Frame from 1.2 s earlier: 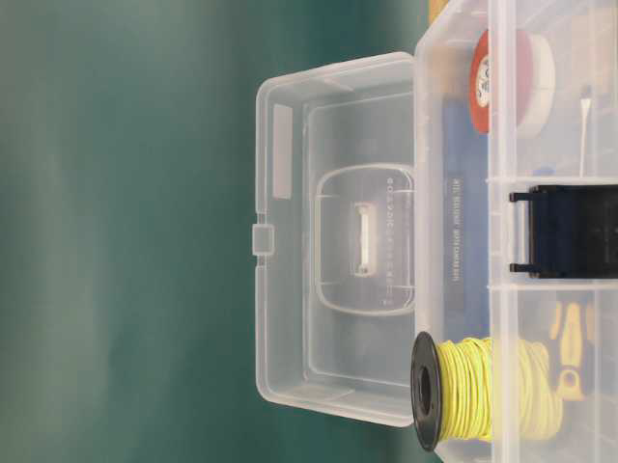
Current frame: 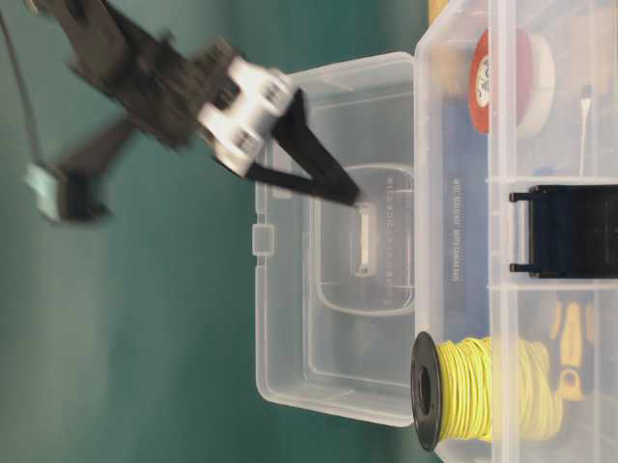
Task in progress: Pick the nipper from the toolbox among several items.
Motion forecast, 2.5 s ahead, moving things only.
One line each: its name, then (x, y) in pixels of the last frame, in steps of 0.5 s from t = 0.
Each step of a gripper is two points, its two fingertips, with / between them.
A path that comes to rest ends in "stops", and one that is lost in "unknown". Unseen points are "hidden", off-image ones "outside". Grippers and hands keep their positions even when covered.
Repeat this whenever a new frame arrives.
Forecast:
blue-handled nipper: (547, 253) (547, 253) (547, 253) (453, 248) (378, 223) hidden
black robot gripper: (353, 205)/(360, 194) (426, 213)/(432, 202) (498, 222)/(503, 210) (445, 222)/(451, 208) (365, 191)/(371, 173) outside

